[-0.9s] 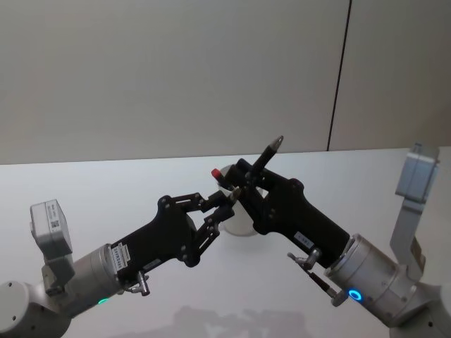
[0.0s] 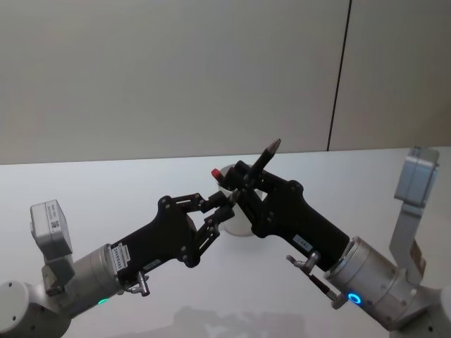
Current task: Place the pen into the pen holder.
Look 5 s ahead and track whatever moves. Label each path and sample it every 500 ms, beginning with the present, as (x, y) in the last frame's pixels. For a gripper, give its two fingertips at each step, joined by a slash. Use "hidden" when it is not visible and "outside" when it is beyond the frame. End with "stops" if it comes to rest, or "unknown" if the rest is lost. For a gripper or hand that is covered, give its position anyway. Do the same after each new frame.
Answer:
black pen with silver tip: (247, 182) (247, 184) (247, 184) (251, 179) (262, 169) (277, 155) (294, 136) (286, 134) (266, 142) (257, 144) (253, 161)
robot's left gripper: (225, 199)/(229, 208) (223, 189)/(235, 214) (218, 180)/(241, 226) stops
robot's right gripper: (229, 174)/(234, 169) (229, 175)/(234, 170) (230, 174)/(235, 169) (234, 171)/(240, 166) (243, 163)/(250, 158) (263, 145)/(271, 141) (285, 124)/(293, 120) (277, 122)/(284, 118) (252, 134)/(258, 130) (242, 138)/(249, 134) (240, 135)/(247, 131)

